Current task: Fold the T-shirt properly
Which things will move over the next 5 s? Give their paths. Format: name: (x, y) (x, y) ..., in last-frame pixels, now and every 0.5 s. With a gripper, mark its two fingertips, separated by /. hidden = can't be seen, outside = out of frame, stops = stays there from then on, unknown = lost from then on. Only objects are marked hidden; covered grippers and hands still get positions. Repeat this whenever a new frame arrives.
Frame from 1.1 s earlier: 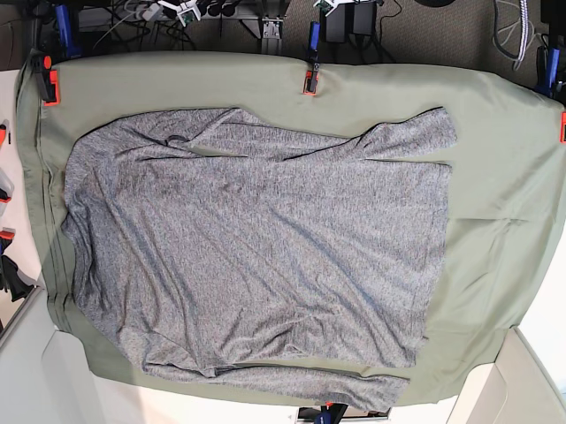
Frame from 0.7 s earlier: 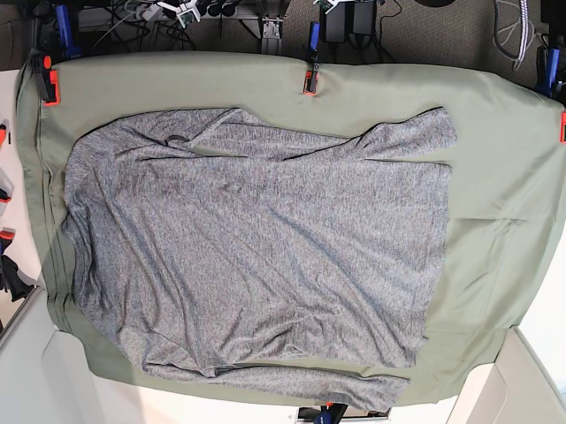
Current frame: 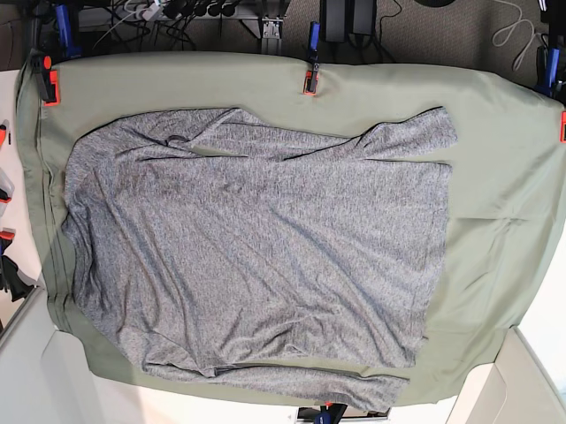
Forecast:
grey long-sleeved T-shirt: (254, 251) (254, 251) (254, 251) (254, 251) (254, 251) (254, 251) (254, 252) (254, 252) (253, 268) stops
robot's left gripper: outside outside (416, 38)/(411, 36) (488, 96)/(459, 84) (472, 133)/(438, 119) (456, 127)/(425, 118) (432, 124)/(430, 123) (474, 134)/(471, 133) (487, 197)/(485, 196) (461, 196)/(458, 195) (458, 178)/(442, 172)
robot's right gripper: outside (161, 3)/(148, 6) (128, 76)/(97, 78) (111, 128)/(81, 126) (132, 137)/(105, 131) (138, 139)/(110, 132) (127, 136)/(126, 136) (122, 137)/(121, 137) (92, 188)/(91, 188) (105, 212)/(104, 212) (130, 222)/(106, 215)

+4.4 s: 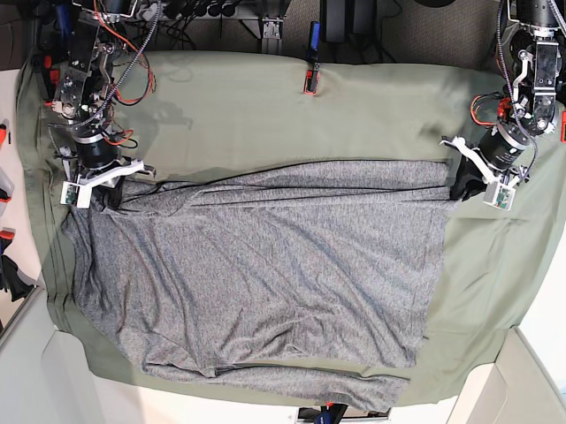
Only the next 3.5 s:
robot's left gripper: (461, 200)/(459, 199) (457, 178)/(441, 171) (466, 174)/(451, 169) (451, 168)/(436, 166) (458, 179)/(439, 178) (446, 180)/(428, 178) stops
robot's right gripper: (103, 213)/(102, 213) (131, 220)/(107, 212) (127, 212)/(101, 207) (80, 186)/(58, 176) (73, 194)/(51, 183) (57, 192)/(57, 192) (65, 189)/(64, 189) (66, 198)/(66, 198)

